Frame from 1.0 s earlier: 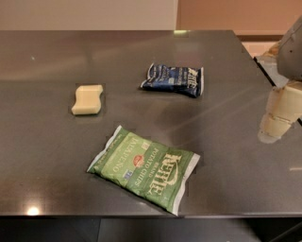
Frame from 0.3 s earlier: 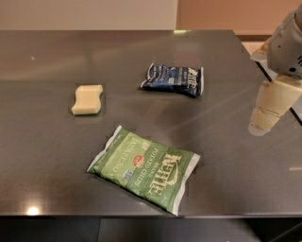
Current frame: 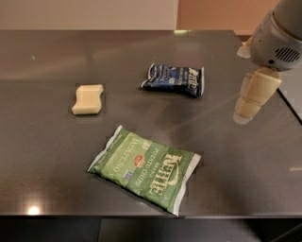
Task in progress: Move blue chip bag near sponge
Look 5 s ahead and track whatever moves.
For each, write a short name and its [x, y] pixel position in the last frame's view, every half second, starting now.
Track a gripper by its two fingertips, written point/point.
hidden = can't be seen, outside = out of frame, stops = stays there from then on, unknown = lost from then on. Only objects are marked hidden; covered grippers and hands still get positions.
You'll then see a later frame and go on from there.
blue chip bag: [174, 80] [174, 80] [174, 80] [174, 80] [174, 80] [174, 80] [174, 80] [171, 76] [167, 70] [154, 70] [141, 70]
robot gripper: [240, 121]/[239, 53] [220, 104]/[223, 47] [202, 89]/[211, 41] [193, 86]/[203, 43] [183, 88]/[193, 49] [179, 90]/[187, 58] [176, 87]/[179, 75] [174, 79]/[176, 72] [171, 69]/[172, 66] [159, 70]/[160, 66] [147, 70]/[148, 66]

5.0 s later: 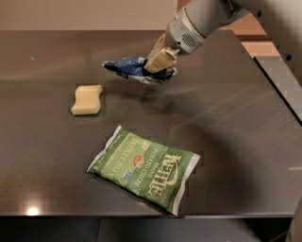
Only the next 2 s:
blue chip bag: [141, 70] [129, 79] [124, 83] [124, 89] [131, 99]
robot gripper: [147, 70]/[148, 66] [135, 79]/[136, 73] [129, 83]/[130, 77] [127, 88]/[129, 74] [128, 101]/[131, 60]

